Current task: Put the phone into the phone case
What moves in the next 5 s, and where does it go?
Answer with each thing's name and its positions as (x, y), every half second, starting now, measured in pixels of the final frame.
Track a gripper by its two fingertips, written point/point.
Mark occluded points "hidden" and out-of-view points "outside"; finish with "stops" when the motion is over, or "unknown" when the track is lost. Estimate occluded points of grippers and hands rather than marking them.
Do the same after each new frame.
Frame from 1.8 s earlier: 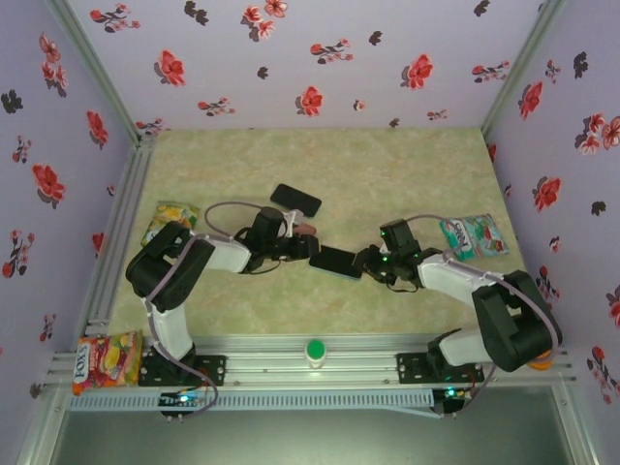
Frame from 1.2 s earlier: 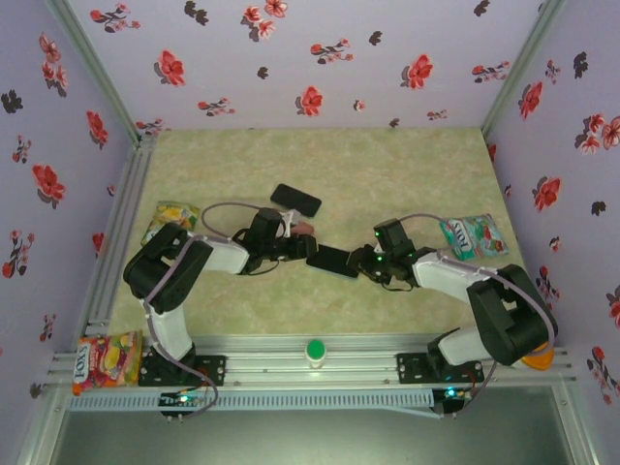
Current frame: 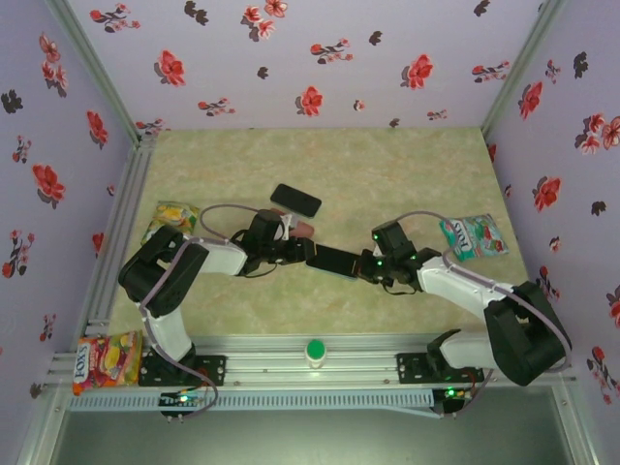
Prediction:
robot's right gripper: (356, 271)/(356, 271) (357, 277)/(357, 277) (356, 276)/(356, 277) (356, 277)/(356, 277) (355, 277)/(356, 277) (359, 274)/(360, 274) (362, 252)/(363, 252) stops

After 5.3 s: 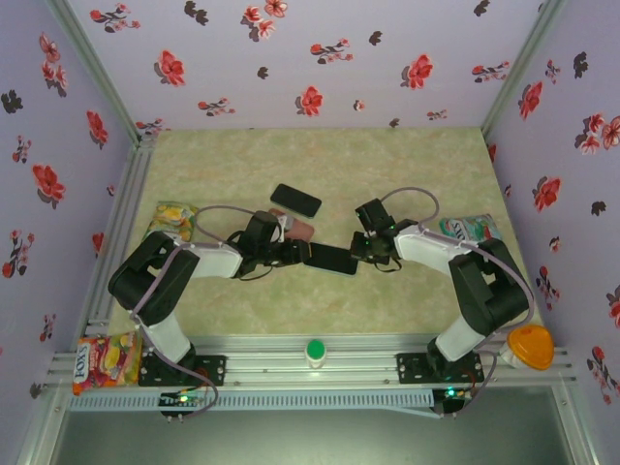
black phone in light blue case: (330, 259) (331, 259) (338, 261) stops
robot's left gripper: (301, 254)/(311, 252) (305, 253)/(314, 250) (318, 246)/(328, 244) (324, 244)/(333, 243) (325, 243)/(334, 242) (324, 244)/(334, 242) (324, 244)/(334, 242) (324, 242)/(333, 241) (319, 235)/(329, 234) (310, 266)/(320, 264) (318, 272)/(328, 270)
robot's right gripper: (359, 256)/(359, 256) (360, 257)/(361, 257) (368, 269)/(368, 270) (372, 267)/(372, 268) (371, 268)/(371, 268) (369, 268)/(370, 269) (368, 270)/(368, 270) (364, 268)/(365, 269) (364, 266)/(365, 266) (354, 248)/(366, 250) (347, 250)/(357, 251)

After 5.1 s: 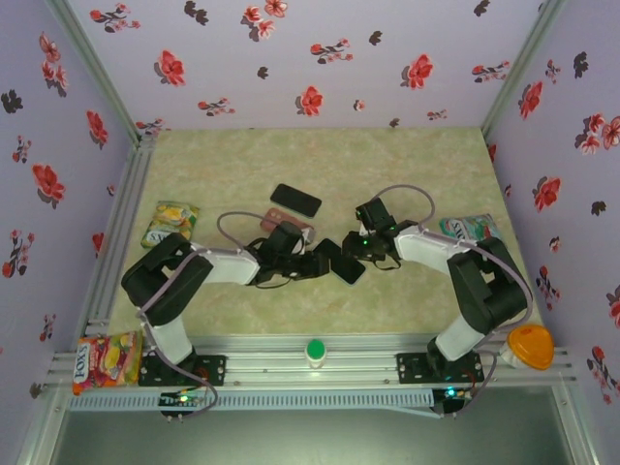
black phone in light blue case: (340, 262) (345, 258) (350, 254) (358, 249) (366, 243) stops
robot's left gripper: (320, 270)/(330, 268) (329, 264)/(339, 262) (332, 262)/(342, 259) (342, 253)/(352, 249) (349, 243)/(359, 239) (354, 233)/(363, 230) (347, 231)/(357, 229) (341, 244)/(351, 242) (347, 249)/(357, 248) (350, 254)/(360, 253) (352, 257)/(362, 255)
robot's right gripper: (347, 250)/(356, 252) (346, 249)/(354, 250) (351, 244)/(358, 245) (360, 237)/(367, 239) (370, 234)/(377, 236) (373, 240)/(380, 243) (369, 238)/(383, 243) (373, 236)/(385, 241) (372, 234)/(383, 239) stops

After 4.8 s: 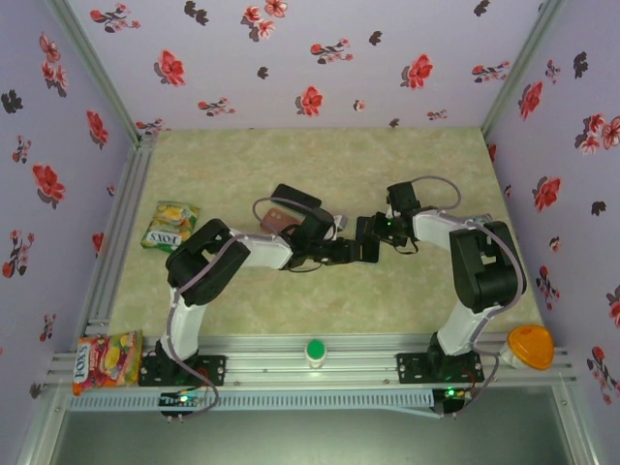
robot's left gripper: (352, 257)/(362, 255) (352, 257)/(362, 255) (353, 258)/(363, 257) (345, 258)/(355, 257) (301, 215)/(311, 211) (260, 210)/(271, 204) (249, 217)/(260, 211) (248, 220)/(259, 213) stops
robot's right gripper: (369, 232)/(380, 236) (368, 230)/(380, 235) (367, 230)/(380, 235) (368, 225)/(382, 231) (364, 189)/(380, 194) (306, 195)/(329, 191) (292, 195)/(317, 184) (288, 209)/(311, 194) (288, 210)/(309, 195) (291, 208)/(309, 195) (301, 211)/(322, 203)

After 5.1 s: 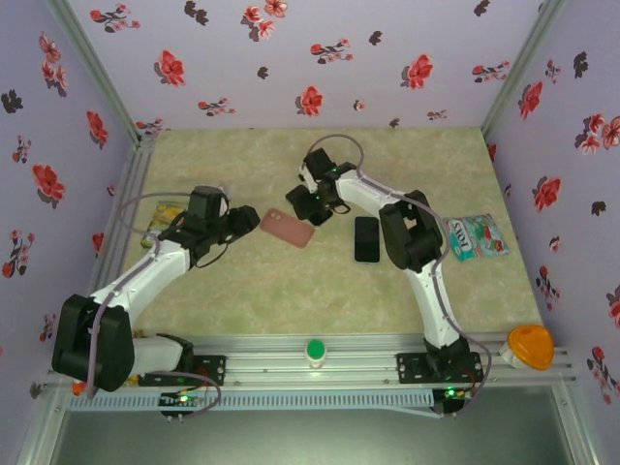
bare black phone: (309, 205) (310, 205) (310, 205) (310, 205) (310, 205) (310, 206) (309, 206) (313, 209) (316, 214) (319, 221) (315, 232)
robot's left gripper: (246, 224)/(256, 217) (245, 225)/(255, 218) (244, 226)/(255, 219) (243, 225)/(254, 218) (243, 225)/(253, 218) (243, 225)/(253, 218) (245, 226)/(255, 219) (251, 211)/(262, 205) (255, 206)/(263, 200) (270, 207)/(278, 201) (279, 210)/(286, 204)
robot's right gripper: (303, 213)/(325, 205) (305, 213)/(329, 203) (301, 211)/(325, 200) (298, 214)/(322, 201) (298, 214)/(322, 201) (299, 214)/(320, 201) (302, 212)/(318, 201) (304, 213)/(320, 202) (309, 211)/(326, 200) (309, 226)/(325, 214) (304, 239)/(320, 225)

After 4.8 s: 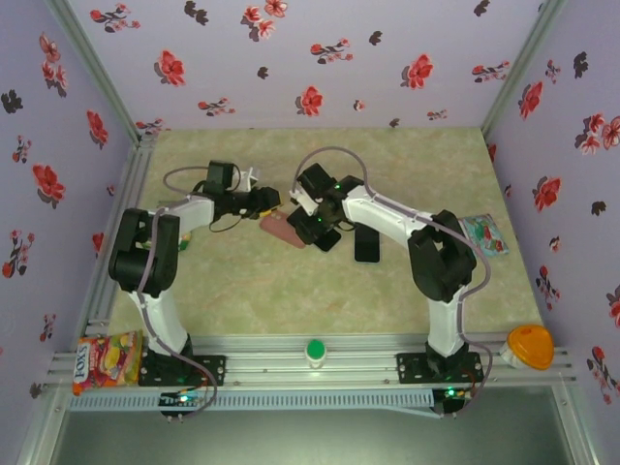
bare black phone: (316, 230) (314, 236) (313, 237) (312, 238) (313, 237) (313, 238) (312, 238) (308, 221) (306, 206) (308, 202) (311, 202)
robot's left gripper: (276, 207)/(283, 201) (282, 215)/(289, 209) (289, 223)/(295, 217) (293, 229)/(300, 223) (295, 229)/(300, 225) (297, 229)/(301, 225) (301, 228)/(302, 227) (298, 211)/(299, 210) (293, 198)/(294, 197) stops
robot's right gripper: (306, 236)/(322, 223) (304, 242)/(320, 229) (303, 244)/(319, 230) (302, 245)/(318, 231) (303, 244)/(318, 229) (303, 244)/(319, 229) (302, 244)/(318, 229) (323, 229)/(344, 223) (330, 213)/(345, 222) (328, 203)/(335, 211) (325, 205)/(330, 211)

